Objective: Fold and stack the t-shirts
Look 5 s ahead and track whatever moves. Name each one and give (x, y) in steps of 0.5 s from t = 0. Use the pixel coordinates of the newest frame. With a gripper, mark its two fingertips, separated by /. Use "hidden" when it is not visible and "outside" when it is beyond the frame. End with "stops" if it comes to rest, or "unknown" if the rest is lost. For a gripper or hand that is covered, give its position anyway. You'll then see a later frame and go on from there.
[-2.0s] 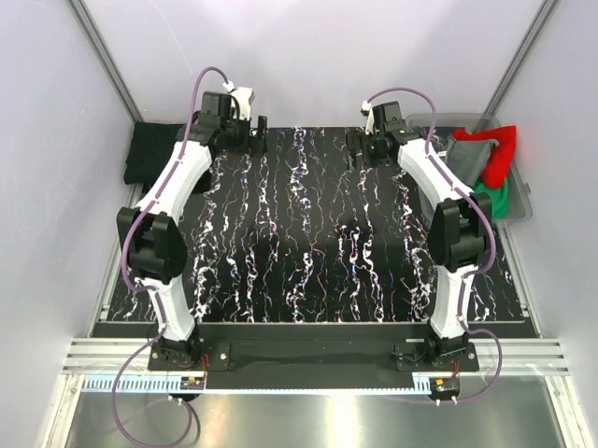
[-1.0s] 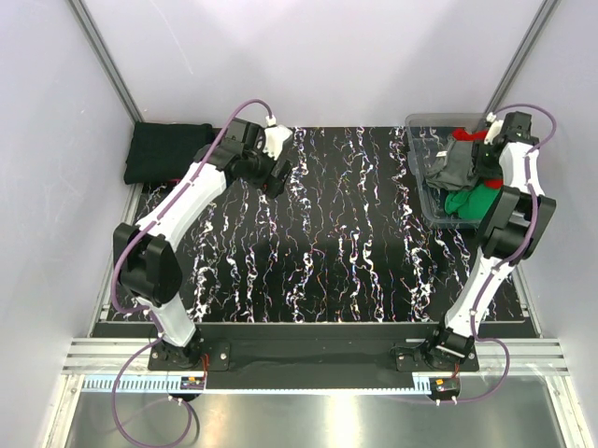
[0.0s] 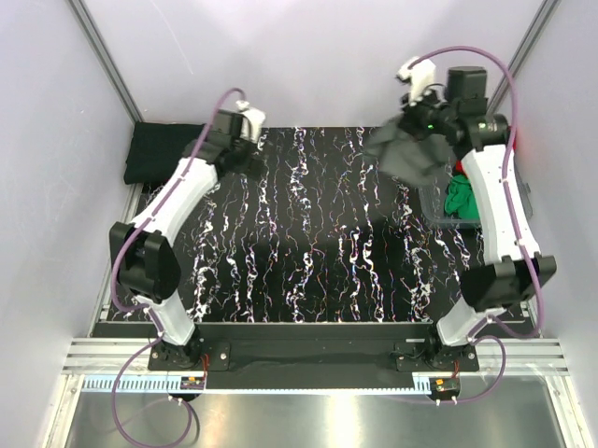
gray t-shirt: (409, 153) (343, 180) (327, 204) stops
robot's left gripper: (228, 158)/(257, 170) (198, 162)/(229, 165) (211, 188)/(240, 192) (210, 192)/(239, 197) (213, 193)/(241, 198) (214, 192)/(242, 197) stops
robot's right gripper: (401, 123)/(401, 123) (366, 166)/(374, 157) (317, 189)/(320, 184) (310, 200)/(314, 194) (313, 199)/(313, 199) (313, 175)/(313, 175) (308, 165)/(317, 154) (308, 190)/(315, 183) (309, 192)/(315, 186) (315, 194)/(321, 187) (313, 184)/(313, 184)

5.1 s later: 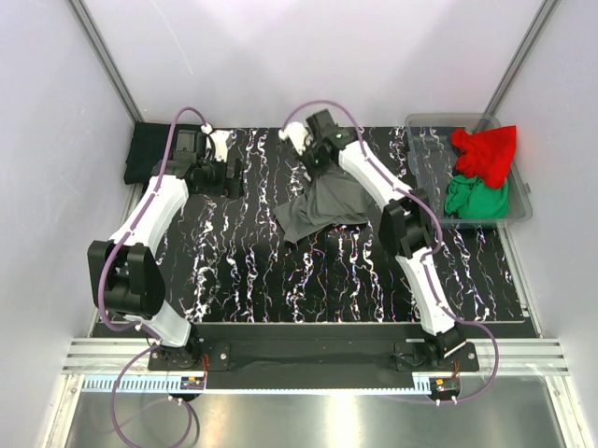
gray t-shirt: (326, 203) (301, 159) (329, 205) (329, 205) (323, 207) (320, 219) (321, 220) (322, 220) (324, 218) (332, 214) (331, 213)
robot's left gripper: (215, 189)/(243, 193) (219, 187)/(245, 192) (256, 202)/(266, 208) (280, 220)/(284, 223) (258, 192)/(258, 192) (250, 197)/(251, 197) (238, 203)/(247, 210) (243, 232)/(250, 241) (238, 206)/(238, 206) (237, 177)/(237, 177) (232, 170)/(245, 178)
robot's right gripper: (310, 175)/(310, 175) (329, 101)/(329, 101) (375, 174)/(375, 174) (375, 170)/(375, 170) (393, 166)/(393, 166) (386, 168)/(386, 168) (390, 165)/(390, 165) (386, 168)/(386, 168) (390, 173)/(390, 173) (399, 145)/(399, 145) (389, 159)/(389, 159)

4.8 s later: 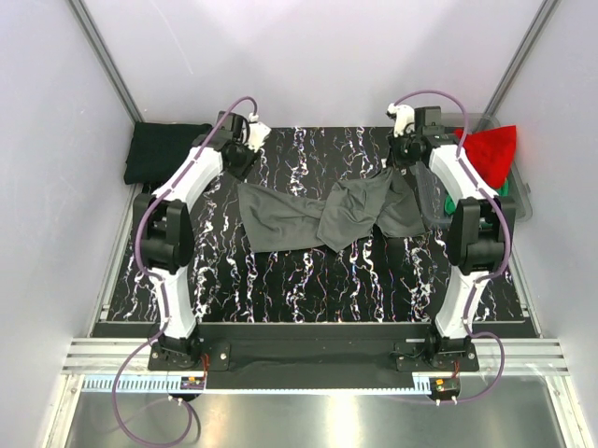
gray t-shirt: (331, 213) (331, 213) (331, 213) (331, 213) (326, 171) (317, 167) (310, 187) (307, 203) (306, 207) stops
robot's left gripper: (237, 168)/(246, 175) (237, 171)/(249, 179) (240, 186)/(251, 192) (247, 190)/(249, 191) (250, 168)/(250, 168) (232, 127)/(232, 127) (233, 234)/(242, 248) (237, 171)/(248, 178) (235, 153)/(250, 160) (236, 159)/(248, 165) (245, 168)/(245, 168)
robot's right gripper: (388, 163)/(388, 163) (388, 161)/(388, 161) (386, 162)/(386, 162) (385, 163)/(385, 163) (383, 134)/(383, 134) (389, 103)/(389, 103) (375, 203)/(380, 201) (373, 169)/(378, 166) (372, 184)/(377, 182) (371, 183)/(376, 181) (367, 184)/(371, 182)

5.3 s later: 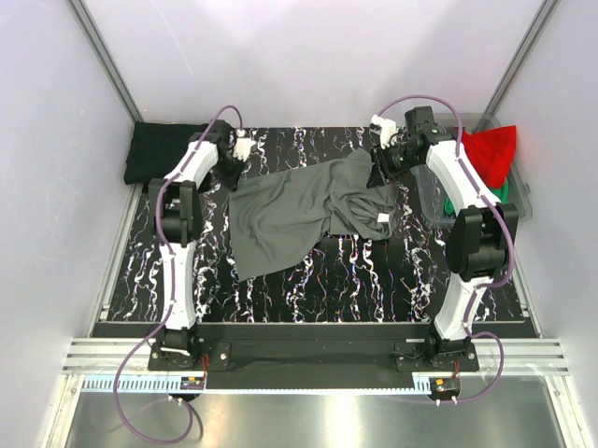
gray t-shirt: (306, 210) (301, 220) (301, 220) (301, 220) (300, 232) (300, 242) (300, 242) (300, 241) (304, 224) (314, 175) (314, 147)
robot's left gripper: (236, 190)/(236, 190) (237, 211)/(237, 211) (240, 213)/(240, 213) (246, 216)/(246, 216) (234, 216)/(234, 216) (236, 224)/(236, 224) (239, 221)/(239, 221) (240, 221)/(240, 221) (235, 186)/(235, 186) (223, 139)/(223, 139) (184, 108)/(184, 108)
robot's right gripper: (368, 186)/(372, 184) (368, 178)/(372, 176) (358, 168)/(368, 164) (361, 172)/(361, 172) (370, 198)/(370, 198) (365, 180)/(371, 177) (363, 189)/(368, 187) (363, 189)/(363, 189) (365, 157)/(365, 157) (404, 77)/(404, 77) (450, 65)/(450, 65)

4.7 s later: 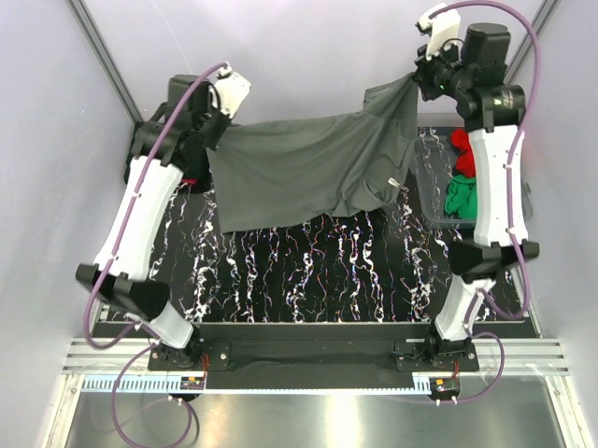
gray t-shirt: (315, 163) (314, 138) (304, 186) (305, 216) (306, 245) (306, 262) (305, 238) (307, 214) stops
robot's left gripper: (212, 127)/(212, 127) (163, 100)/(163, 100) (142, 92)/(142, 92) (91, 137)/(91, 137) (146, 139)/(146, 139) (196, 208)/(196, 208) (213, 167)/(213, 167) (217, 154)/(217, 154) (206, 139)/(223, 151) (226, 190)/(236, 200) (223, 242)/(229, 247)
robot's right gripper: (414, 75)/(414, 75) (484, 63)/(484, 63) (481, 82)/(481, 82) (550, 127)/(550, 127) (486, 112)/(486, 112) (416, 172)/(416, 172) (395, 151)/(395, 151) (390, 129)/(390, 129) (389, 133)/(398, 127) (385, 163)/(393, 157) (384, 202)/(390, 198)

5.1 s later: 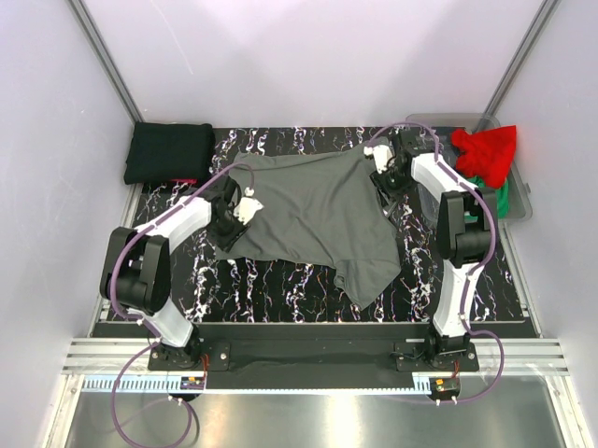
gray t-shirt: (310, 211) (305, 214) (300, 215) (300, 215) (300, 215) (300, 215) (300, 215) (300, 215) (301, 216) (303, 222) (304, 232)
robot's left gripper: (223, 245)/(228, 251) (204, 259)/(209, 263) (198, 258)/(203, 262) (199, 222)/(205, 227) (206, 243)/(211, 248) (208, 252)/(212, 256) (206, 255)/(210, 258) (212, 238)/(216, 242) (211, 256)/(215, 259) (209, 263)/(212, 266) (207, 242)/(211, 245)
robot's right gripper: (384, 205)/(390, 201) (386, 214)/(392, 210) (390, 211)/(396, 208) (391, 201)/(398, 196) (384, 255)/(387, 252) (385, 263)/(387, 261) (395, 253)/(397, 252) (382, 241)/(384, 240) (380, 254)/(382, 253) (386, 265)/(388, 264) (385, 226)/(388, 224)

